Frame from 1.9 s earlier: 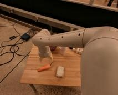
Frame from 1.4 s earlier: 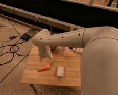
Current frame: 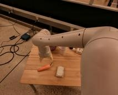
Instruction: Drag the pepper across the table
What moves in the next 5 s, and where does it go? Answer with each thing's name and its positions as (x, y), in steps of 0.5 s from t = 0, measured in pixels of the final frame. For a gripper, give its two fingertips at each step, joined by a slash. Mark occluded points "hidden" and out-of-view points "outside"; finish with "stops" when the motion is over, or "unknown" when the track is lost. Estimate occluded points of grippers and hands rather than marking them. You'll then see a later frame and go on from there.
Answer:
robot's right gripper: (41, 63)/(53, 61) (41, 63)/(53, 61) (41, 63)/(53, 61) (41, 62)/(53, 62) (41, 61)/(52, 63) (41, 62)/(52, 64) (40, 62)/(51, 64) (34, 69)/(46, 66) (35, 73)/(44, 64) (38, 74)/(43, 64) (41, 74)/(43, 65)

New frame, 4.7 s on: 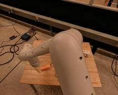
orange pepper: (45, 68) (45, 68) hidden hidden hidden hidden hidden (36, 69) (30, 70) hidden hidden
robot's right gripper: (40, 74)/(43, 64) (41, 75)/(42, 65) (40, 76)/(41, 67) (40, 76)/(41, 66) (40, 75)/(40, 66) (40, 72)/(40, 69) (39, 71)/(39, 70) (32, 71)/(32, 71) (26, 72)/(27, 71) (19, 73)/(19, 72) (11, 75)/(11, 74)

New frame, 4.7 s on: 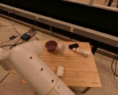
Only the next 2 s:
robot's right gripper: (16, 74)/(16, 73) (9, 75)/(9, 74) (7, 77)/(9, 70) (5, 79)/(10, 68) (5, 79)/(10, 68)

